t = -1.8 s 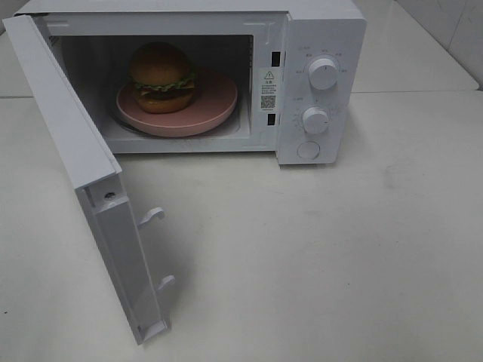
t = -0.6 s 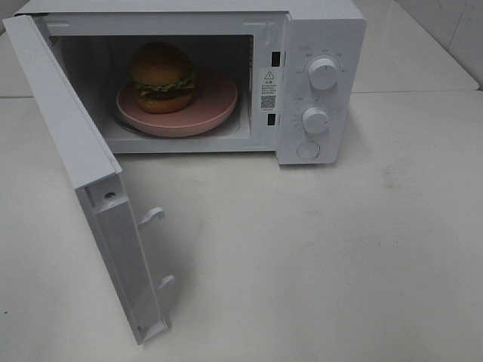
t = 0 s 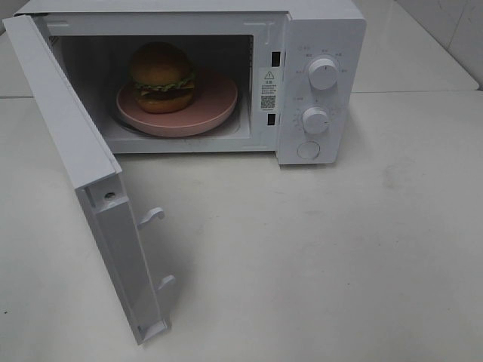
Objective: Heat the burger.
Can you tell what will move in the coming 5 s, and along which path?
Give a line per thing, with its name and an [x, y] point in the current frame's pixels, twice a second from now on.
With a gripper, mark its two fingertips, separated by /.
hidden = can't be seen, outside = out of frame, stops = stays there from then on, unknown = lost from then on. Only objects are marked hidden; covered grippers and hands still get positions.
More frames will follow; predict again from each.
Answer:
white microwave door: [85, 166] [85, 166] [85, 166] [85, 166] [85, 166] [85, 166] [85, 166] [102, 157] [125, 142] [144, 119] [154, 101]
left gripper: outside outside outside outside outside outside [8, 127]/[12, 134] [54, 136]/[59, 142] [111, 131]/[116, 136] [159, 98]/[165, 101] [192, 73]/[198, 74]

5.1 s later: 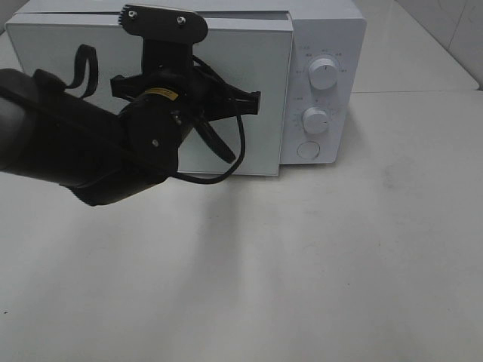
left gripper: [196, 70]/[203, 72] [222, 76]/[229, 78] [223, 75]/[229, 76] [243, 97]/[249, 99] outside outside outside outside outside outside outside

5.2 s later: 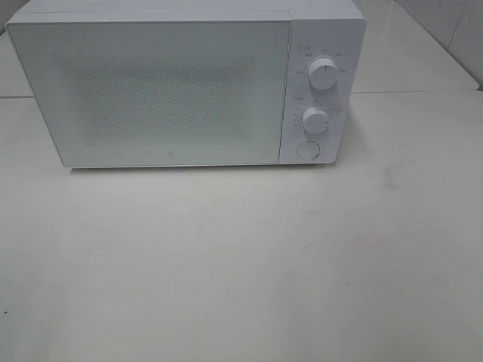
right gripper: outside outside outside outside outside outside [430, 83]/[468, 71] [413, 92]/[462, 84] [384, 106]/[451, 106] [344, 138]/[414, 139] [320, 133]/[388, 134]

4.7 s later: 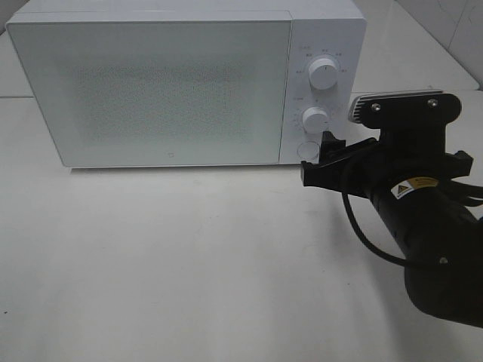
right gripper: [327, 137]/[395, 137] [315, 131]/[383, 132] [289, 127]/[352, 127] [289, 119]/[349, 119] [289, 113]/[346, 113] [291, 117]/[344, 117] [299, 117]/[333, 117] [302, 117]/[329, 119] [304, 113]/[327, 125] [309, 108]/[323, 130] [316, 106]/[315, 134]

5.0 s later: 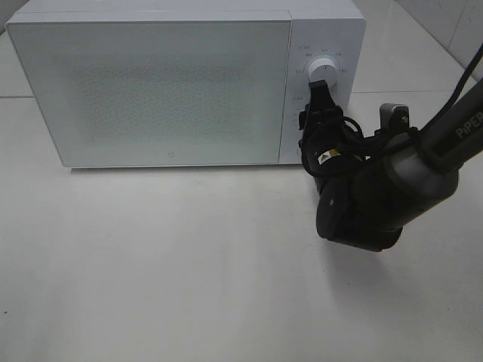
right gripper: [316, 106]/[315, 134] [321, 107]/[309, 132] [321, 107]/[309, 132] [319, 107]/[305, 138] [315, 110]/[301, 143] [309, 118]/[297, 147] [303, 126]/[292, 152] [309, 147]/[298, 179] [360, 157]/[340, 199] outside outside

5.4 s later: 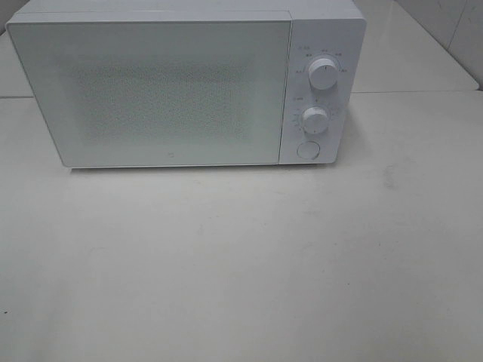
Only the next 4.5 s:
right gripper: outside outside outside outside outside outside [434, 63]/[474, 56] [411, 92]/[462, 88] [382, 129]/[448, 129] [348, 164]/[426, 166]

